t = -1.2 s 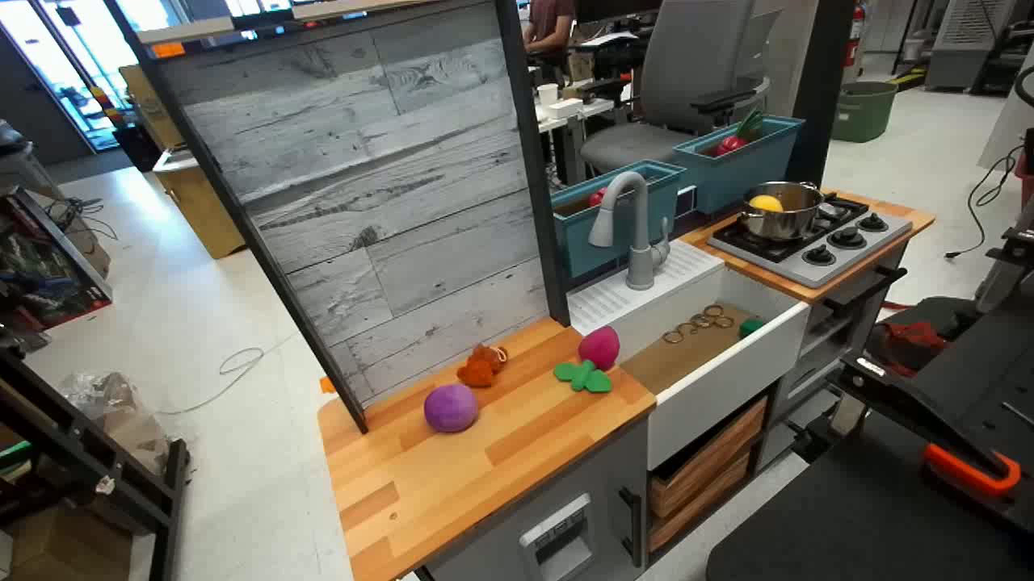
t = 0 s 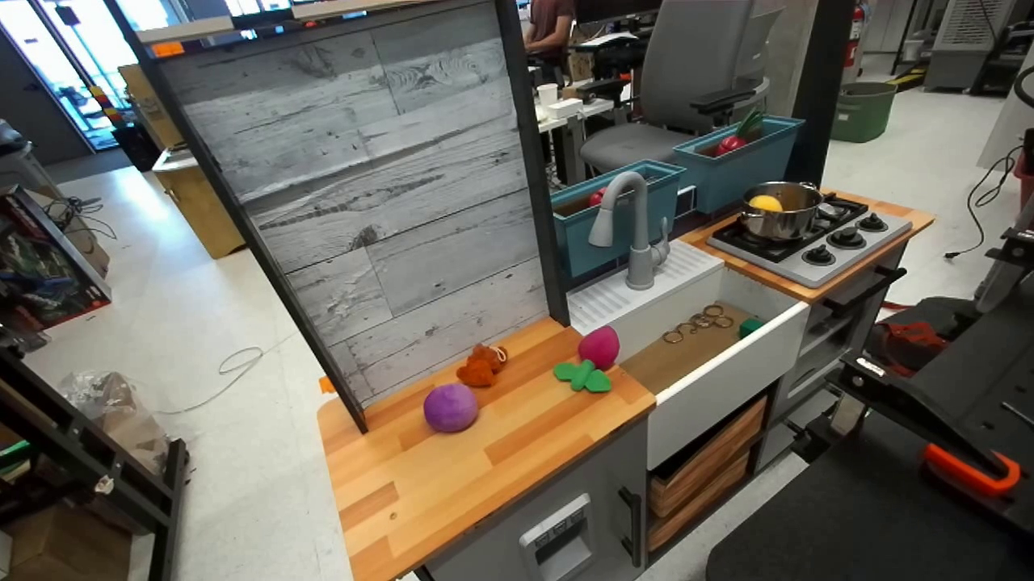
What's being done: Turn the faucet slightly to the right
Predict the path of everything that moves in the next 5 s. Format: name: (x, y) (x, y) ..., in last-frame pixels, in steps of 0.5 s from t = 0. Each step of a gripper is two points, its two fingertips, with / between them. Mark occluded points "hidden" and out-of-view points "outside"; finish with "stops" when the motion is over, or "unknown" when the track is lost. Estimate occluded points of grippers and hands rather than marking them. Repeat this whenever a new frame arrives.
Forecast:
gripper: outside (813, 28)/(756, 59) (698, 140)/(645, 169) (660, 189)/(612, 217) (639, 217)/(592, 245) (613, 230)/(589, 246) (614, 232)/(590, 247) (692, 246)/(669, 263) (806, 206)/(780, 223) (797, 197)/(761, 217) (799, 190)/(746, 215)

